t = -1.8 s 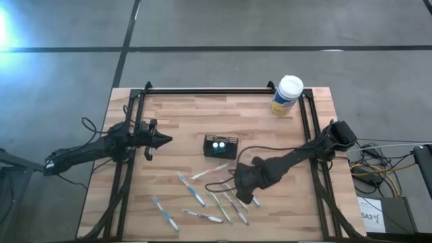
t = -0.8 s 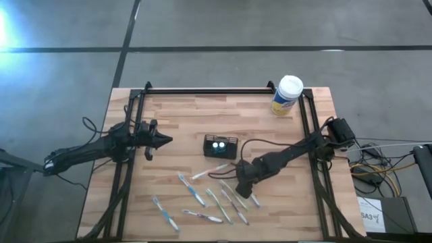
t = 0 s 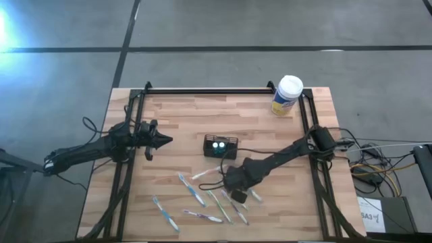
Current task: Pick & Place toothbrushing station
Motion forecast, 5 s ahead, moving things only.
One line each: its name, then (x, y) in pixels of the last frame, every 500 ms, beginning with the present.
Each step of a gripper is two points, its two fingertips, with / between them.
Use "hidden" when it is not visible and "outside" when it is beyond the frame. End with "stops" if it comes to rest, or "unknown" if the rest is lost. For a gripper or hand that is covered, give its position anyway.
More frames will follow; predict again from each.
lavender and white toothbrush: (248, 189) (242, 173) (253, 156) (265, 150) (257, 145) (249, 140) (241, 136) (237, 136) (233, 136) (232, 138) (233, 141)
robot's right gripper: (240, 183)/(241, 181) (235, 177)/(235, 177) (250, 155)/(250, 155) (264, 148)/(264, 147) (266, 150)/(266, 149) (261, 140)/(261, 140) (239, 130)/(239, 129) (236, 131)/(236, 130) (230, 132)/(230, 132) (229, 135)/(229, 135) (231, 137)/(231, 137)

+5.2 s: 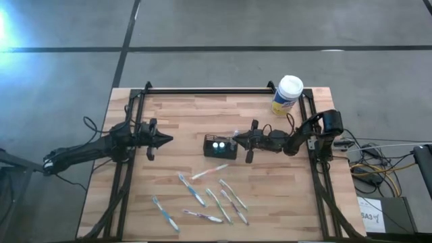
green and white toothbrush: (234, 195) (234, 195) (234, 195) (234, 195) (234, 195) (234, 193) (237, 186) (232, 173) (223, 161) (216, 151) (213, 147)
robot's left gripper: (173, 139)/(173, 139) (173, 139)/(173, 139) (173, 139)/(173, 139) (173, 139)/(173, 139) (173, 139)/(173, 139) (173, 139)/(173, 139) (173, 139)/(173, 139) (173, 138)/(173, 139) (173, 139)/(172, 142) (181, 134)/(178, 145) (197, 137)/(195, 148)
robot's right gripper: (231, 138)/(232, 137) (232, 140)/(233, 133) (241, 143)/(243, 135) (243, 168)/(244, 161) (231, 186)/(233, 180) (228, 189)/(230, 182) (231, 184)/(231, 184) (228, 170)/(228, 170) (224, 153)/(224, 153) (215, 146)/(215, 146) (211, 138)/(211, 138)

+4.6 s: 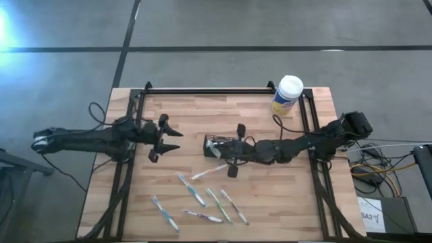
green and white toothbrush: (214, 149) (213, 146) (211, 143) (210, 145) (208, 143) (206, 138) (206, 137) (210, 141) stops
robot's left gripper: (183, 135)/(181, 146) (200, 132)/(199, 144) (213, 136)/(211, 147) (214, 142)/(213, 143) (205, 144)/(205, 145) (202, 131)/(202, 132) (211, 132)/(211, 133) (216, 135)/(216, 136) (216, 135)/(216, 137) (216, 132)/(215, 142) (195, 132)/(191, 148)
robot's right gripper: (214, 145)/(214, 144) (211, 138)/(211, 138) (211, 138)/(211, 138) (211, 139)/(211, 139) (214, 139)/(215, 135) (227, 148)/(228, 145) (240, 159)/(240, 157) stops

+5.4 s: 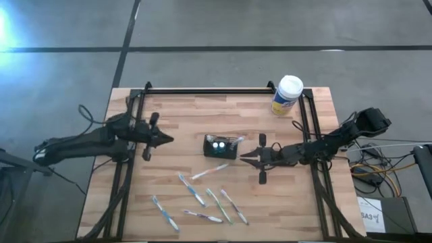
robot's right gripper: (240, 159)/(240, 157) (240, 159)/(240, 157) (239, 166)/(240, 165) (232, 187)/(233, 183) (231, 201)/(233, 193) (230, 201)/(232, 193) (226, 201)/(229, 194) (226, 207)/(228, 200) (227, 206)/(229, 198) (233, 202)/(234, 195) (235, 193)/(235, 193)

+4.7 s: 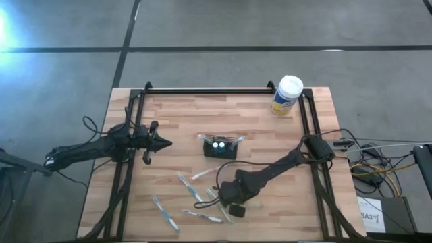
purple and white toothbrush: hidden hidden hidden (269, 166) (271, 164) (267, 156) (253, 154) (235, 155) (233, 147) stops
robot's right gripper: (236, 196)/(236, 194) (232, 195)/(232, 195) (239, 183)/(239, 183) (268, 165)/(268, 164) (271, 161)/(271, 161) (272, 151)/(272, 151) (252, 153)/(252, 153) (229, 152)/(229, 152) (233, 144)/(233, 144) stops

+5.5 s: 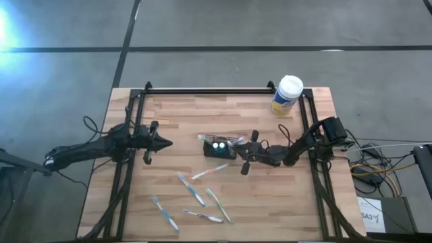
robot's right gripper: (230, 146)/(230, 146) (230, 147)/(230, 147) (231, 148)/(231, 146) (238, 147)/(240, 140) (243, 166)/(243, 160) (221, 178)/(220, 174) (208, 181)/(206, 178) (208, 183)/(203, 176) (203, 178)/(199, 171) (203, 174)/(200, 167) (203, 173)/(200, 167)

